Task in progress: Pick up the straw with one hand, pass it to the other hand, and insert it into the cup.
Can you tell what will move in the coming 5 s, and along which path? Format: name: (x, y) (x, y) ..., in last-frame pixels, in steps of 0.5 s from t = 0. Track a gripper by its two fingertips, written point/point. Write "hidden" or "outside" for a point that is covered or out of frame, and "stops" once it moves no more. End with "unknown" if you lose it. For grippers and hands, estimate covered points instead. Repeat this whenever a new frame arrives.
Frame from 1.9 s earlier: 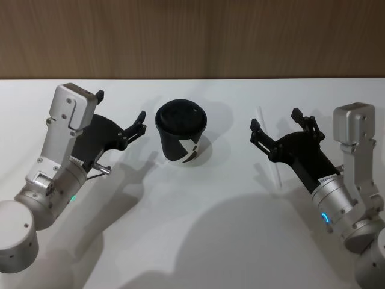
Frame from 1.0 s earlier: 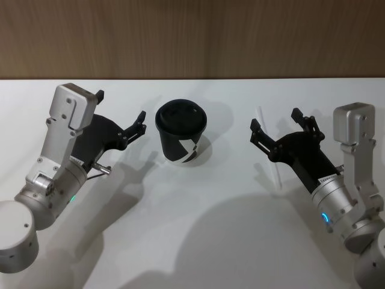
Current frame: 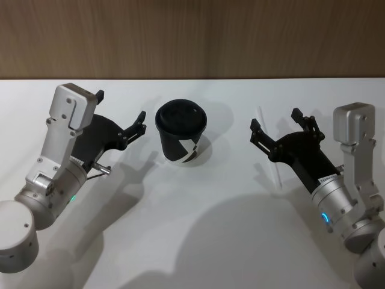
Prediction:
robot's right gripper: (255, 122)/(295, 111) (255, 122)/(295, 111) (257, 123)/(297, 113) (258, 130)/(297, 120) (257, 144)/(296, 133) (263, 154)/(301, 144) (264, 163)/(301, 153) (262, 168)/(299, 159) (264, 169)/(295, 160) (272, 167)/(286, 163) (277, 167)/(279, 166)

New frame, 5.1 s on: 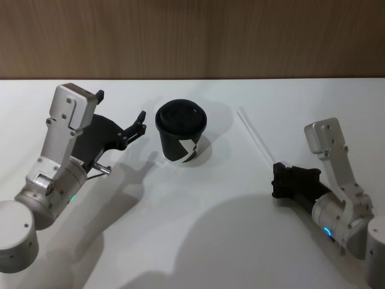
white straw: (262, 148) (263, 125) (258, 85) (237, 41) (205, 18) (166, 13) (157, 10) (166, 8) (175, 7) stops
robot's left gripper: (102, 92)/(142, 113) (102, 92)/(142, 113) (102, 92)/(142, 113) (102, 92)/(142, 113) (102, 92)/(142, 113) (102, 92)/(142, 113) (102, 92)/(142, 113) (102, 92)/(142, 113) (104, 84)/(145, 104) (113, 52)/(156, 71) (123, 5)/(164, 19)
robot's right gripper: (277, 167)/(278, 167) (278, 151)/(279, 150) (276, 113)/(277, 113) (259, 73)/(260, 73) (230, 51)/(232, 50) (195, 46)/(196, 45) (182, 44)/(183, 43) (196, 38)/(196, 37) (201, 36)/(202, 36) stops

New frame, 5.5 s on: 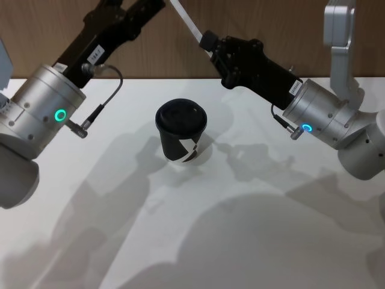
white straw: (177, 6) (178, 6) (178, 6) (178, 6) (178, 6) (178, 6) (178, 5) (176, 5) (170, 7) (165, 9) (167, 21)
robot's right gripper: (203, 36)/(204, 35) (203, 36)/(204, 35) (203, 36)/(204, 35) (203, 36)/(204, 35) (203, 36)/(204, 35) (203, 36)/(204, 35) (203, 36)/(204, 35) (195, 39)/(206, 29) (200, 42)/(225, 20) (226, 42)/(258, 20) (240, 43)/(272, 22)

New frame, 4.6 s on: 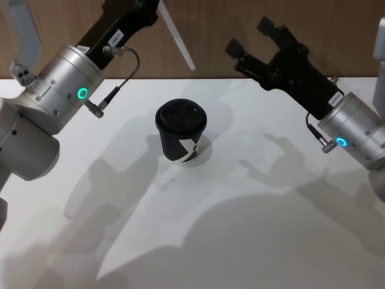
white straw: (164, 9) (168, 24) (177, 35) (183, 38) (187, 38) (189, 37) (188, 40) (186, 43) (186, 47) (186, 50) (188, 56)
robot's left gripper: outside outside (182, 16)/(183, 16) (189, 22)/(190, 22) (193, 22)/(195, 23) (195, 22)/(197, 23) (191, 25)/(193, 25) (193, 29)/(195, 30) (193, 33)/(194, 33) (193, 37)/(194, 38) (194, 42)/(195, 43)
robot's right gripper: (231, 42)/(262, 21) (241, 42)/(274, 22) (244, 43)/(277, 22) stops

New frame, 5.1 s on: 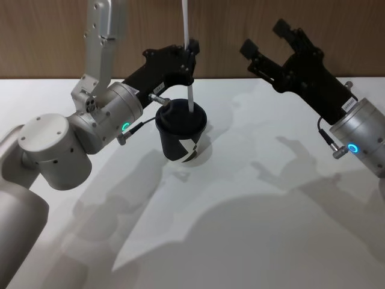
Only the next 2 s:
white straw: (188, 57) (192, 82) (198, 99) stops
robot's left gripper: (194, 43)/(196, 44) (191, 43)/(206, 49) (173, 42)/(206, 55) (155, 50)/(192, 65) (148, 54)/(185, 70)
robot's right gripper: (245, 43)/(278, 23) (245, 43)/(278, 23) (242, 45)/(275, 24) (241, 61)/(275, 40) (241, 71)/(275, 50)

